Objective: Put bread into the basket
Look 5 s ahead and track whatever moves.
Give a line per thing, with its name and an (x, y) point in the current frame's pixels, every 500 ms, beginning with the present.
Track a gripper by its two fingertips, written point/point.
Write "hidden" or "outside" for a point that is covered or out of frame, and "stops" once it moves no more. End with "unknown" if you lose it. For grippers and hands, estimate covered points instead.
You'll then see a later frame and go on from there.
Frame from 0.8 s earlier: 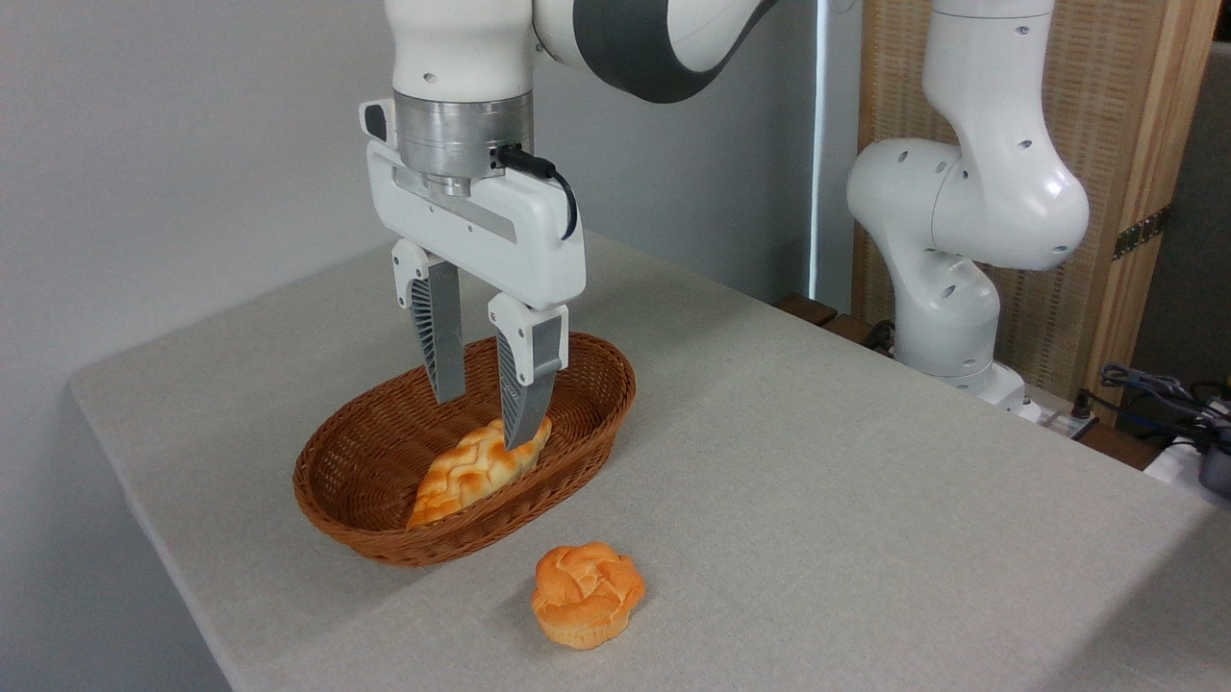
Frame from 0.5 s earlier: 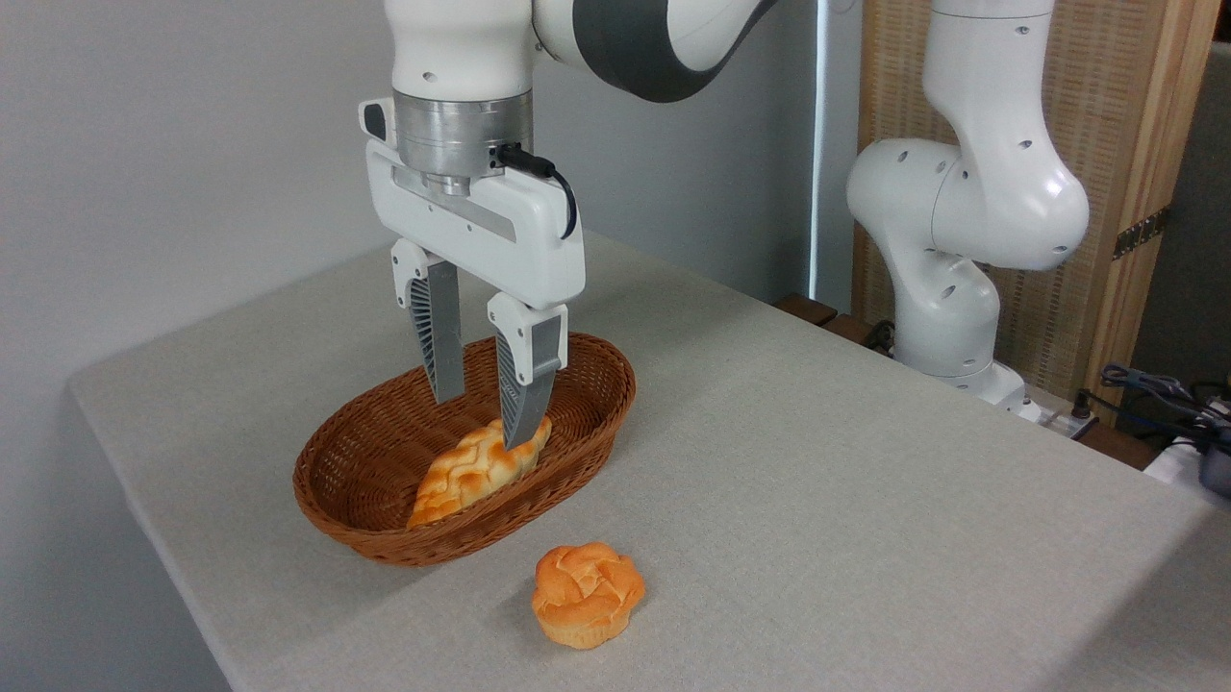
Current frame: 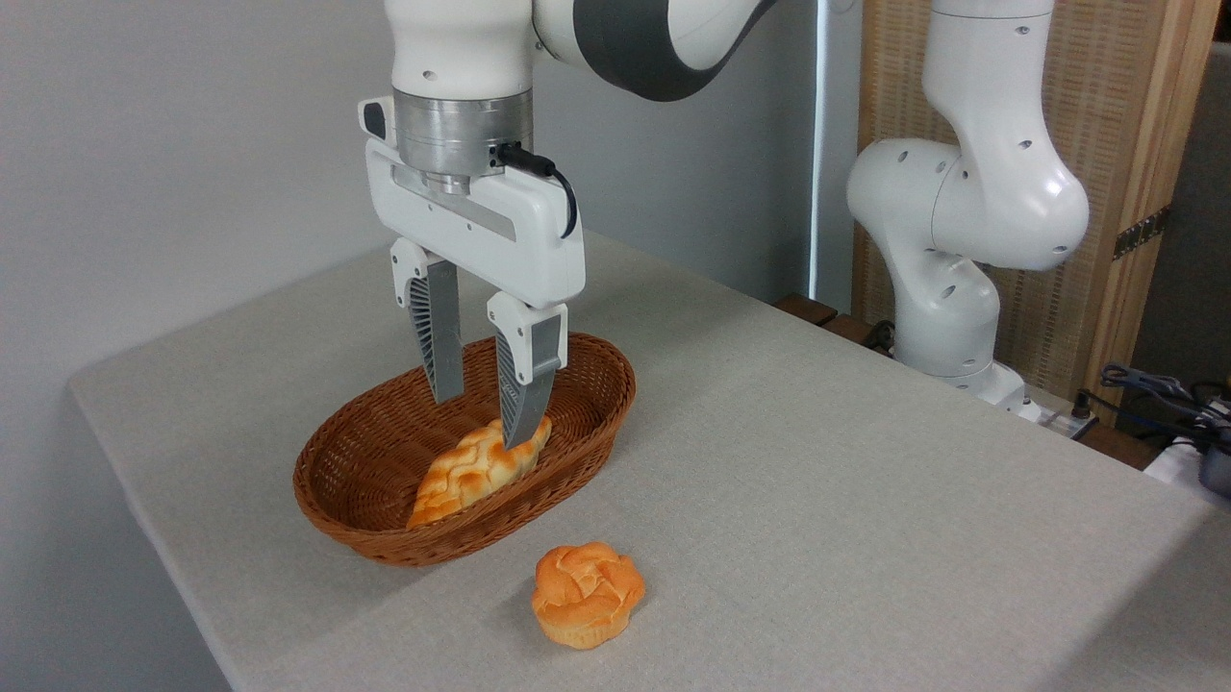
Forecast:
round orange bread roll: (587, 594) (587, 594) (587, 594) (587, 594) (587, 594) (587, 594) (586, 595) (576, 593) (534, 556) (464, 473) (434, 415)
robot gripper: (448, 400)/(519, 446) (467, 417)/(546, 463) (525, 479)/(604, 532) (547, 526)/(625, 580) (545, 562)/(621, 615) (545, 578)/(617, 629) (550, 582)/(610, 625) (552, 581)/(590, 608) (512, 541)/(550, 566) (445, 458)/(477, 484) (417, 401)/(442, 427)

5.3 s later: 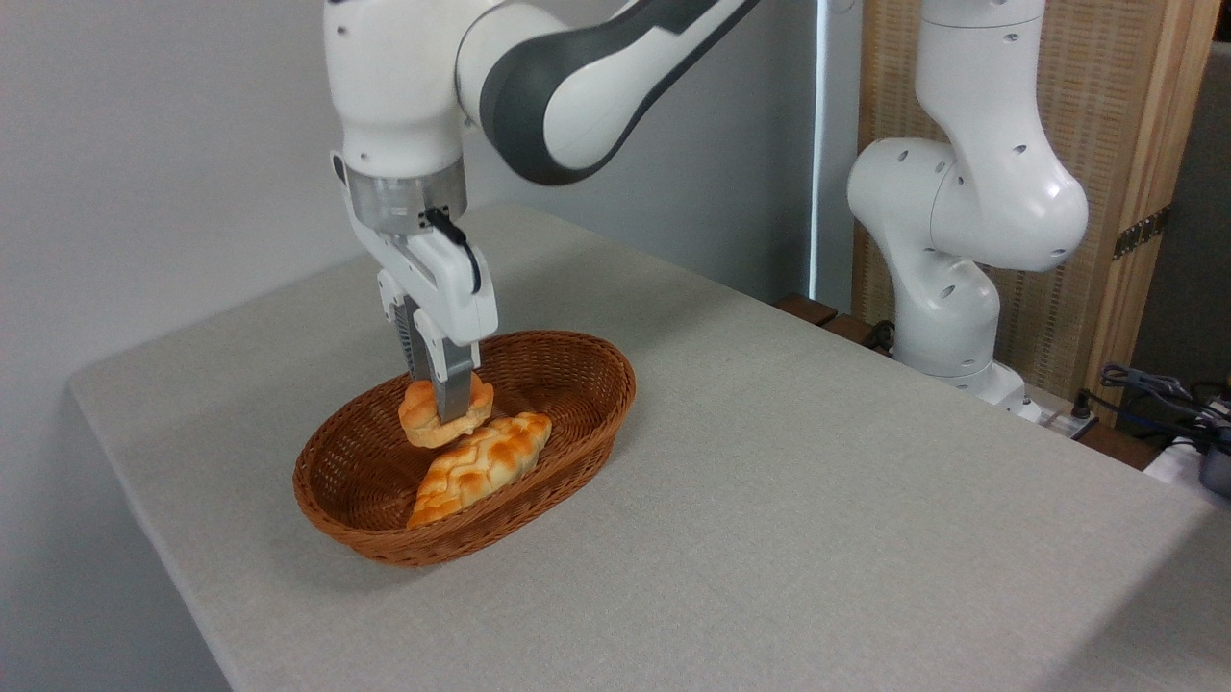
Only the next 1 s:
round orange bread roll: (446, 409) (450, 423) (429, 433)
robot gripper: (431, 392)/(454, 419) (437, 411)/(465, 440) (417, 400)/(464, 445)

